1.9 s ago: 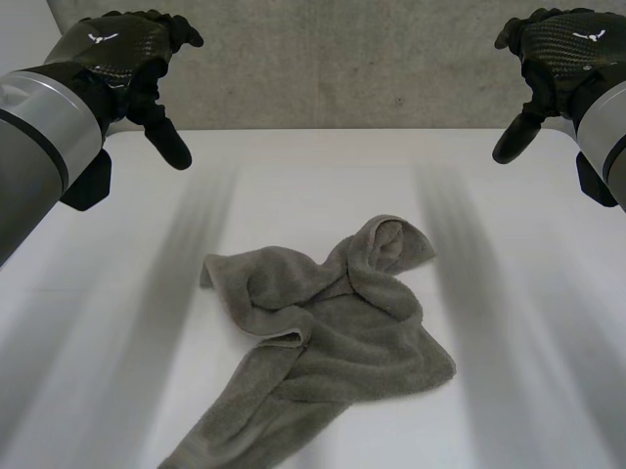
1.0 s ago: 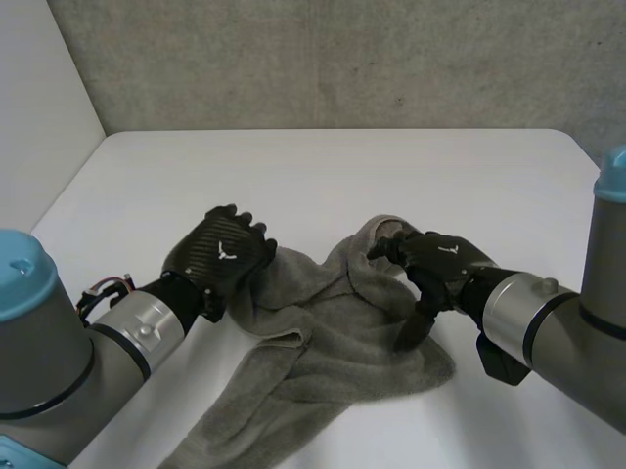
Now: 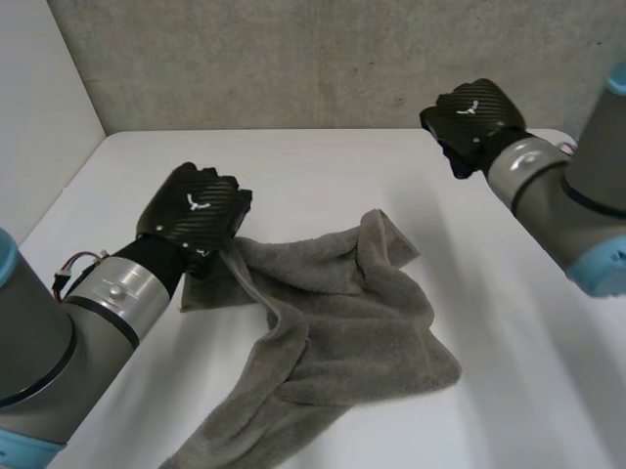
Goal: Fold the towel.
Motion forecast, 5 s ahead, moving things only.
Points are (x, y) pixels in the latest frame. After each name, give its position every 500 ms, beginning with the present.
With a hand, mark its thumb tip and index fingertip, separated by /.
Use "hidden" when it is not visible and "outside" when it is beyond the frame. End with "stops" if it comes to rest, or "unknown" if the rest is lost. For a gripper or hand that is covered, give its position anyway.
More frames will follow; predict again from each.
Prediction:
grey towel: (313, 330) (301, 326) (297, 313) (293, 300) (289, 287) (287, 284) (287, 289) (286, 293) (298, 294) (319, 291) (340, 289)
left robot hand: (223, 248)/(242, 219) (199, 219)/(210, 198) (199, 223)/(210, 203) (202, 190)/(214, 171) (205, 158)/(217, 140) (208, 151)/(219, 133) (210, 161)/(221, 144) (211, 172)/(223, 154) (212, 199)/(224, 180) (211, 237)/(224, 216) (210, 276)/(224, 253)
right robot hand: (454, 168)/(427, 127) (417, 362)/(375, 275) (416, 283)/(400, 254) (399, 339)/(370, 282) (381, 394)/(339, 309) (371, 422)/(324, 330) (365, 431)/(319, 345) (358, 441)/(314, 360) (389, 409)/(350, 341) (445, 350)/(413, 299) (500, 291)/(476, 258)

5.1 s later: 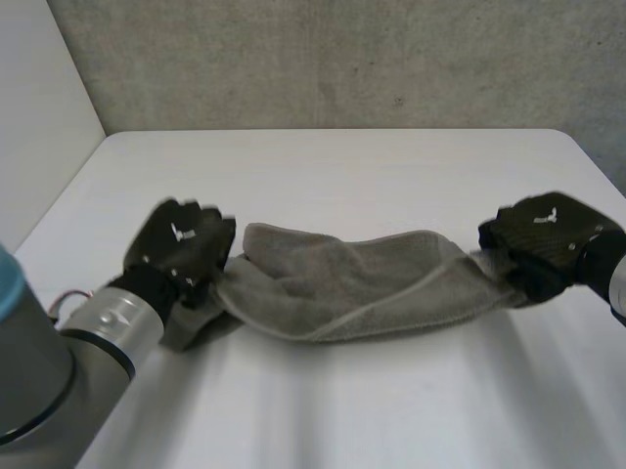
grey towel: (344, 288) (375, 77) (338, 202) (335, 252) (338, 251) (339, 246) (344, 248) (354, 248) (360, 265) (367, 281) (372, 294)
left robot hand: (209, 283)/(224, 260) outside (223, 262)/(235, 234) (216, 258)/(230, 231) (213, 257)/(227, 230) (216, 280)/(231, 256) (209, 290)/(222, 266) (209, 290)/(222, 266) (183, 301)/(204, 264) (158, 311)/(186, 263) (146, 327)/(182, 269)
right robot hand: (512, 279)/(489, 249) outside (455, 258)/(433, 237) (464, 327)/(428, 274) (467, 338)/(441, 294) (481, 313)/(467, 283) (515, 296)/(505, 274) (547, 277)/(538, 254) (562, 280)/(548, 258) (578, 283)/(558, 262) (587, 285)/(564, 265)

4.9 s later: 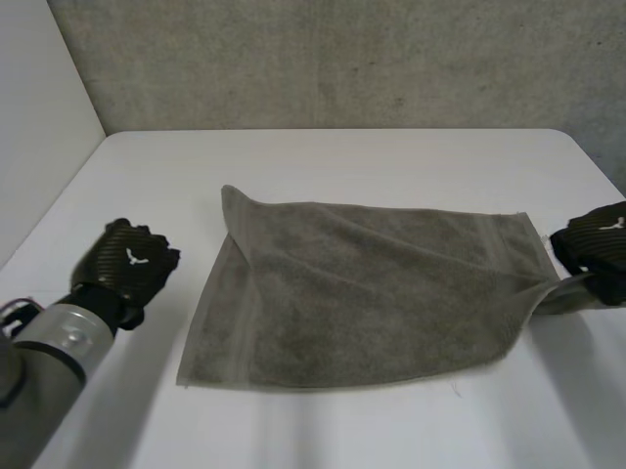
grey towel: (372, 294) (372, 294) (372, 294) (376, 292) (379, 292) (376, 295) (372, 298) (364, 297) (357, 295) (357, 294) (370, 294)
left robot hand: (137, 320)/(172, 262) (180, 359)/(221, 297) (216, 386)/(258, 326) (222, 368)/(254, 328) (222, 346)/(244, 323) (195, 310)/(215, 289) (169, 274)/(185, 255) (163, 266)/(178, 219) (164, 271)/(180, 194) (170, 301)/(198, 215) (174, 308)/(203, 220)
right robot hand: (590, 285)/(566, 266) (576, 284)/(555, 264) (565, 284)/(546, 263) (562, 287)/(544, 267) (563, 287)/(544, 267) (573, 273)/(550, 253) (584, 260)/(556, 239) (572, 228)/(545, 184) (557, 218)/(530, 149) (556, 312)/(521, 240) (584, 304)/(562, 267)

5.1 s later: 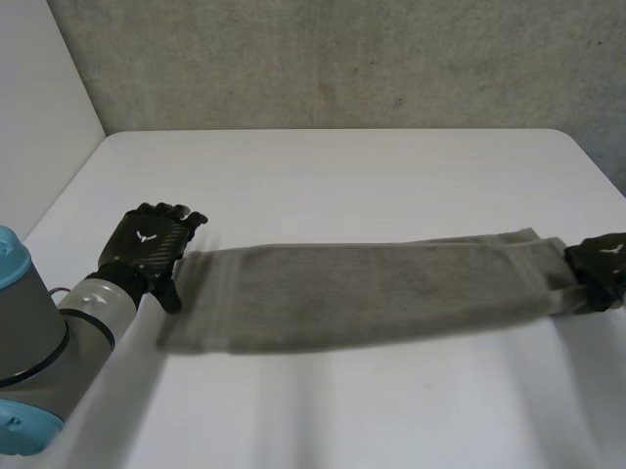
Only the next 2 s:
grey towel: (374, 294) (401, 297) (345, 303) (338, 301) (328, 298)
left robot hand: (175, 308)/(203, 220) (175, 274)/(203, 181) (217, 278)/(247, 185) (239, 266)/(270, 170) (228, 241)/(256, 137)
right robot hand: (591, 298)/(573, 269) (492, 198)/(466, 158) (334, 336)/(304, 296) (378, 332)/(349, 279) (298, 327)/(281, 288)

